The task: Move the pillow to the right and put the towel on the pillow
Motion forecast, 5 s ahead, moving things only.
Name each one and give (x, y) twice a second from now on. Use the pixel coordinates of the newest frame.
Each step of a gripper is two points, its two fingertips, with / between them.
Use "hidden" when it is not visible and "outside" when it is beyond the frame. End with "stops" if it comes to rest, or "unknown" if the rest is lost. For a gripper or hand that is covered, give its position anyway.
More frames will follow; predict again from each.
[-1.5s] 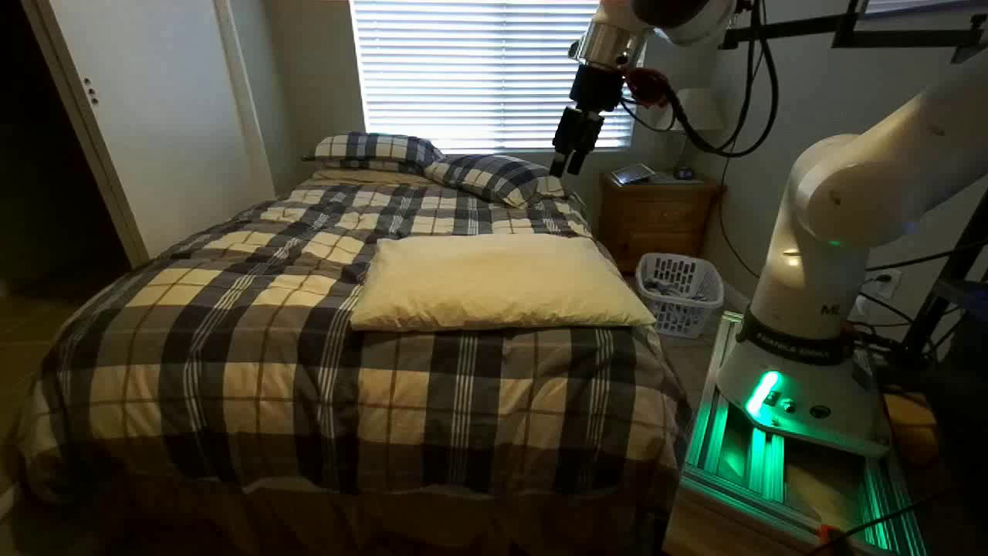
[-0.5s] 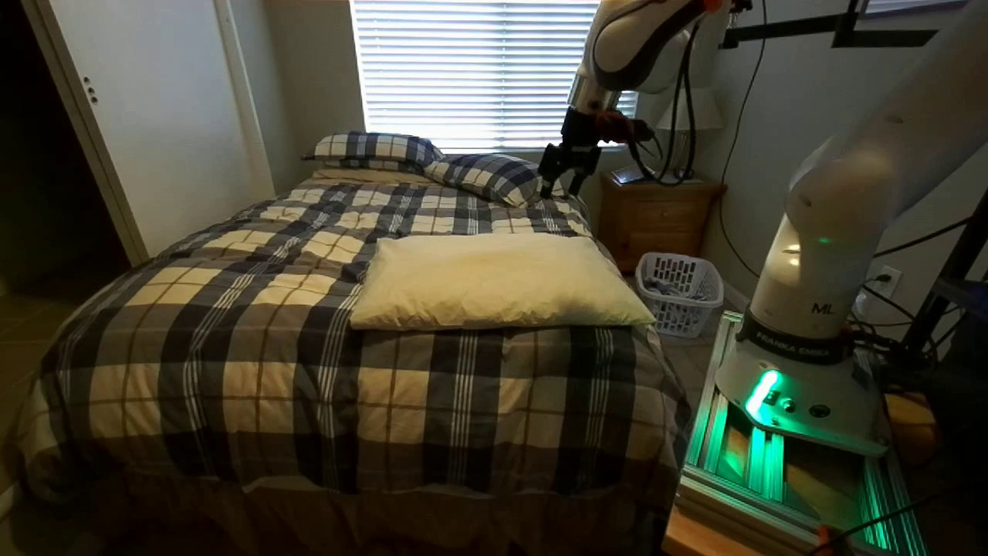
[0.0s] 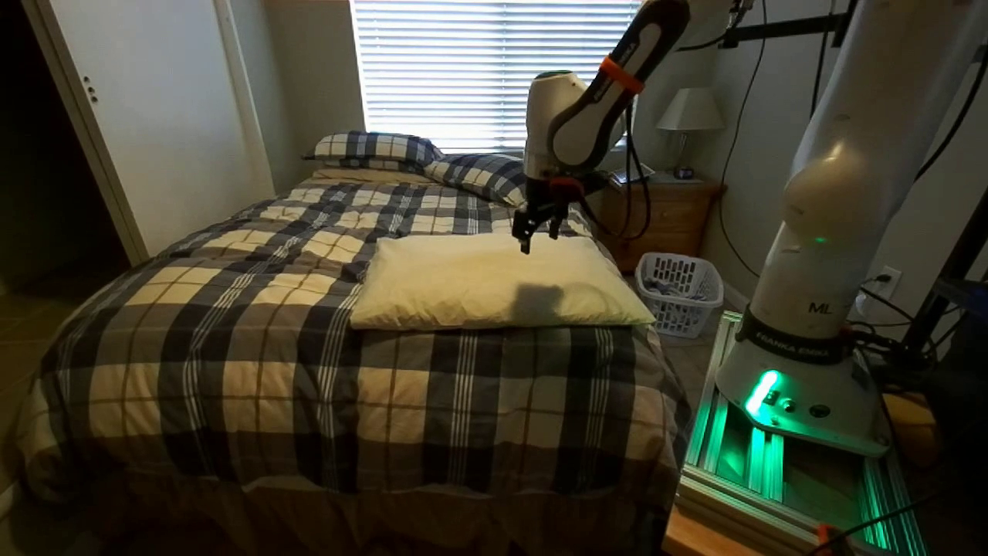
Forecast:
cream pillow: (497, 281) (497, 281) (497, 281) (497, 281) (497, 281) (497, 281) (497, 280) (498, 273) (500, 258) stops
gripper: (552, 238)/(526, 251) (537, 263)/(514, 282) (527, 283)/(507, 306) (522, 298)/(505, 324) (510, 299)/(500, 329) (496, 300)/(491, 329) (492, 301)/(490, 314) (490, 281)/(489, 284) (496, 235)/(495, 237) stops

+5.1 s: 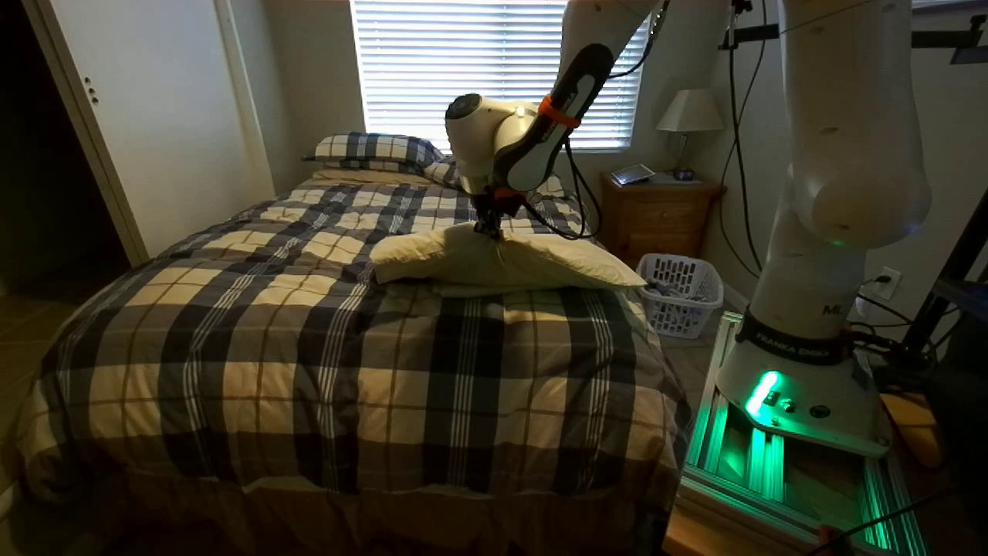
cream pillow: (500, 256) (497, 241) (494, 226) (494, 215) (494, 215) (497, 201) (499, 192) (497, 189) stops
gripper: (496, 233)/(495, 235) (495, 231)/(494, 233) (503, 183)/(502, 185) (503, 170)/(503, 172) (502, 171)/(501, 173) (501, 151)/(500, 153) (500, 138)/(500, 140) (491, 131)/(491, 133) stops

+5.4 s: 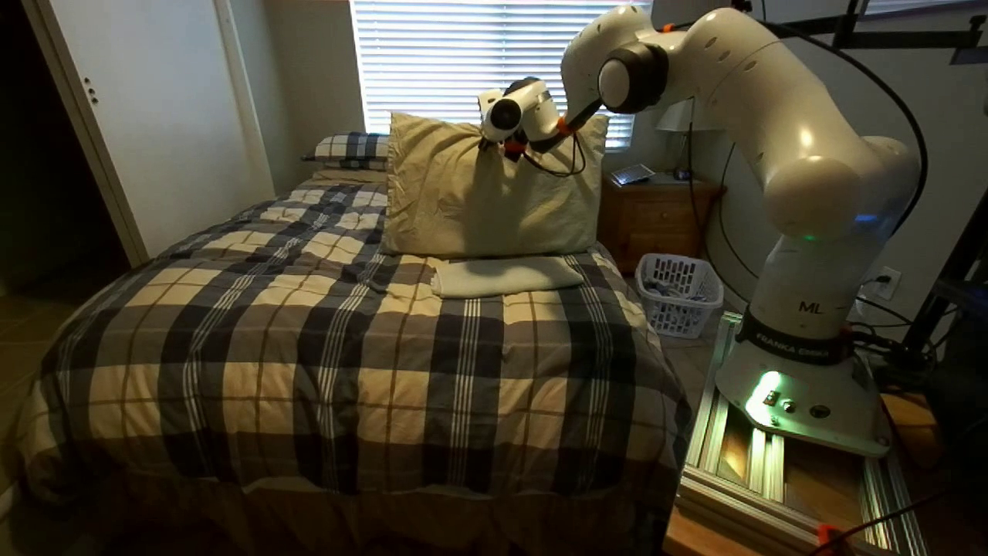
cream pillow: (492, 185) (488, 203) (491, 221) stops
gripper: (488, 131)/(486, 134) (491, 119)/(481, 136) (494, 138)/(480, 161) (504, 153)/(493, 175) (514, 167)/(505, 188) (513, 191)/(506, 212) (515, 208)/(510, 229) (513, 213)/(509, 234) (512, 220)/(508, 236) (510, 227)/(509, 231) (509, 221)/(509, 223)

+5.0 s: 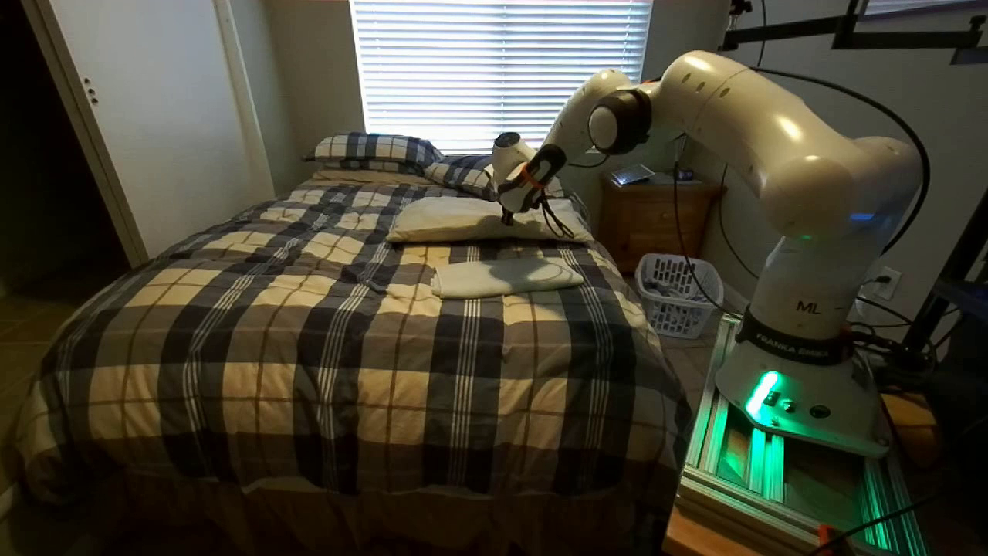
gripper: (509, 221)/(509, 223) (511, 219)/(511, 220) (516, 221)/(516, 223) (519, 223)/(519, 225) (521, 221)/(522, 227) (516, 217)/(517, 230) (515, 216)/(516, 231) (504, 221)/(505, 237) (503, 236)/(502, 254) (506, 248)/(505, 266) (503, 262)/(502, 279)

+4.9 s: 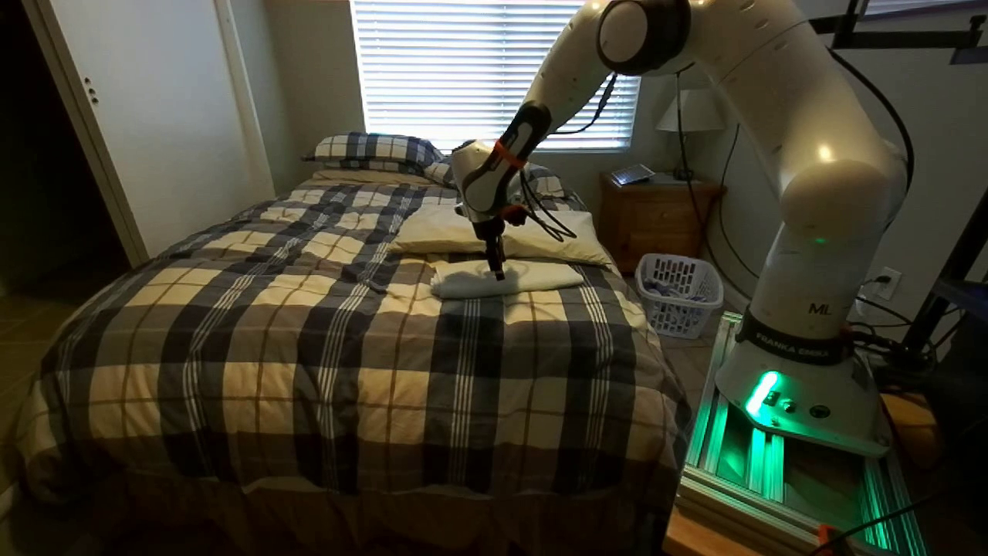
white towel: (505, 278) (505, 278) (505, 278) (505, 278) (505, 278) (505, 278) (500, 276) (496, 274) (489, 264) (491, 245) (500, 210)
gripper: (503, 261)/(502, 278) (504, 267)/(503, 284) (501, 272)/(502, 289) (501, 279)/(501, 289) (501, 280)/(501, 287) (501, 283)/(501, 284) (493, 278)/(494, 280) (483, 260)/(484, 261) (483, 236)/(483, 237) (491, 205)/(491, 207) (503, 166)/(503, 168)

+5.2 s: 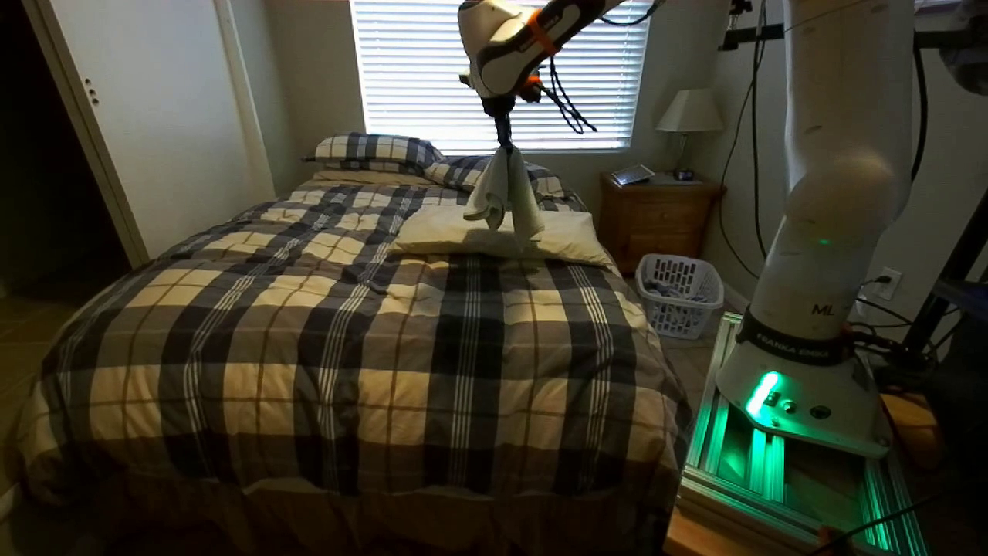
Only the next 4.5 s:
white towel: (503, 195) (523, 170) (525, 165) (524, 163) (516, 173) (507, 193) (507, 207) stops
gripper: (510, 147)/(510, 149) (527, 119)/(527, 121) (531, 119)/(531, 121) (530, 113)/(531, 115) (522, 127)/(522, 129) (512, 148)/(513, 154) (482, 148)/(483, 166) (482, 142)/(476, 162) (484, 141)/(467, 162) (488, 146)/(466, 168)

